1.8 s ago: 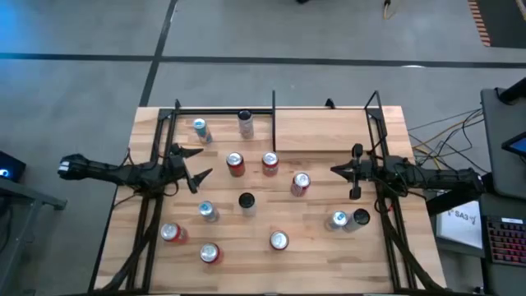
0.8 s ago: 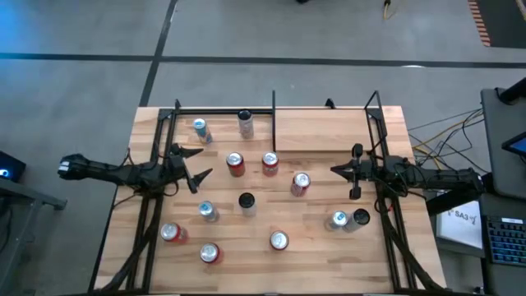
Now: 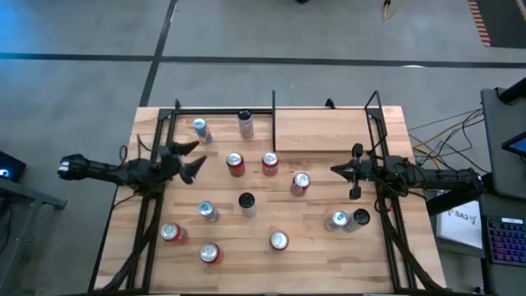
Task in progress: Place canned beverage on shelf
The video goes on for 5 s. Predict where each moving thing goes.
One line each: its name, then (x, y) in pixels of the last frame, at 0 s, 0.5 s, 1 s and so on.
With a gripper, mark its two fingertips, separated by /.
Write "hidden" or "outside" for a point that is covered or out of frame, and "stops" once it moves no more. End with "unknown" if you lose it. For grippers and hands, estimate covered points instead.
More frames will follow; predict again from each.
robot's left gripper: (199, 143)/(207, 156) (198, 141)/(199, 148) (194, 137)/(198, 143) (200, 141)/(201, 152) (213, 144)/(220, 161) (210, 134)/(222, 153) (232, 135)/(239, 158) (241, 116)/(245, 138) (243, 108)/(248, 128) (244, 106)/(249, 127) (252, 116)/(254, 137)
robot's right gripper: (328, 171)/(328, 171) (329, 166)/(329, 166) (332, 161)/(332, 161) (334, 159)/(334, 159) (333, 159)/(333, 159) (330, 161)/(330, 161) (323, 157)/(323, 157) (322, 156)/(322, 156) (321, 157)/(321, 157) (318, 159)/(318, 159) (315, 160)/(315, 160)

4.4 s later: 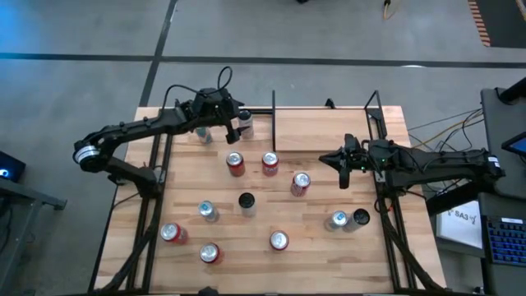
robot's left gripper: (244, 106)/(249, 127) (249, 113)/(252, 134) (262, 137)/(262, 158) (259, 141)/(260, 162) (238, 117)/(244, 138) (241, 105)/(248, 124) (244, 106)/(251, 124) (243, 107)/(250, 124) (244, 108)/(251, 123) (244, 111)/(250, 121) (242, 102)/(248, 113)

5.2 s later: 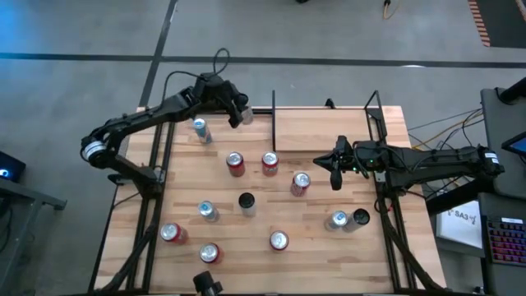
tall silver can with black lid: (244, 109) (258, 105) (271, 109) (280, 113) (294, 115) (304, 117) (307, 122) (307, 127) (307, 131) stops
robot's left gripper: (241, 95)/(247, 106) (253, 89)/(258, 102) (265, 93)/(270, 108) (270, 97)/(274, 112) (289, 96)/(293, 111) (303, 99)/(307, 113) (307, 108)/(311, 121) (309, 114)/(312, 127) (310, 116)/(312, 129) stops
robot's right gripper: (313, 161)/(313, 161) (311, 164)/(311, 164) (315, 180)/(315, 180) (325, 198)/(325, 198) (331, 204)/(331, 204) stops

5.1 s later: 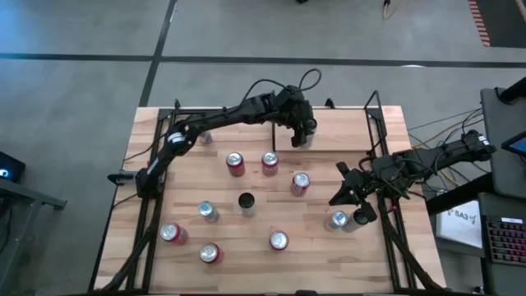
tall silver can with black lid: (307, 133) (309, 133) (307, 131) (303, 129) (298, 127) (295, 129) stops
robot's left gripper: (310, 119)/(312, 132) (312, 117)/(314, 130) (308, 115)/(310, 128) (303, 115)/(306, 128) (297, 112)/(301, 125) (295, 115)/(299, 127) (295, 115)/(299, 127) (295, 114)/(299, 127) (297, 105)/(301, 119) (288, 120)/(290, 135) (261, 152)/(260, 166)
robot's right gripper: (330, 204)/(330, 204) (330, 204)/(330, 204) (330, 204)/(330, 204) (328, 205)/(328, 205) (326, 206)/(326, 206) (326, 206)/(326, 206) (326, 206)/(326, 206) (326, 206)/(326, 206) (320, 193)/(320, 193) (316, 175)/(316, 175) (312, 161)/(312, 161)

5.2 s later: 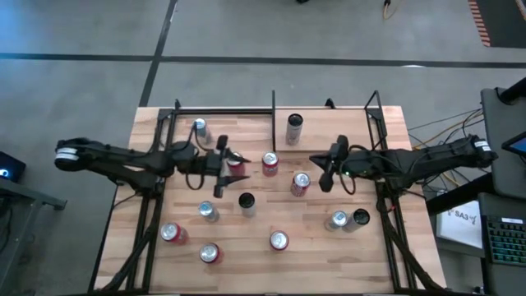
robot's left gripper: (250, 163)/(249, 176) (233, 147)/(235, 160) (234, 143)/(237, 155) (234, 143)/(237, 155) (234, 143)/(237, 155) (234, 143)/(237, 155) (234, 143)/(237, 155) (234, 143)/(237, 155) (234, 142)/(237, 154) (231, 133)/(236, 145) (232, 134)/(237, 146)
robot's right gripper: (309, 157)/(309, 157) (306, 147)/(306, 147) (301, 145)/(301, 145) (302, 135)/(303, 135) (300, 134)/(300, 134) (296, 130)/(296, 130) (300, 131)/(300, 131) (295, 126)/(295, 126) (297, 129)/(297, 129) (292, 128)/(292, 128) (300, 136)/(300, 136)

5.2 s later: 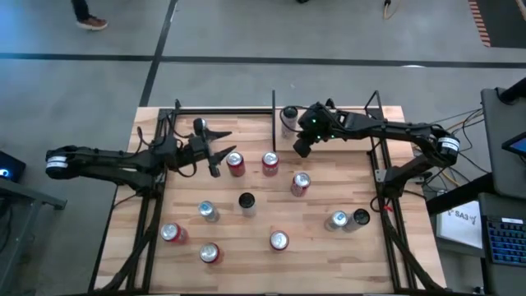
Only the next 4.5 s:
tall silver can with black lid: (289, 123) (289, 123) (288, 121) (287, 119) (286, 118) (286, 117) (287, 115) stops
robot's right gripper: (297, 135)/(298, 135) (295, 123)/(295, 123) (294, 126)/(294, 126) (292, 120)/(292, 120) (287, 125)/(287, 125) (287, 121)/(287, 121) (292, 123)/(292, 123) (291, 116)/(291, 116) (295, 122)/(295, 122) (288, 114)/(288, 114)

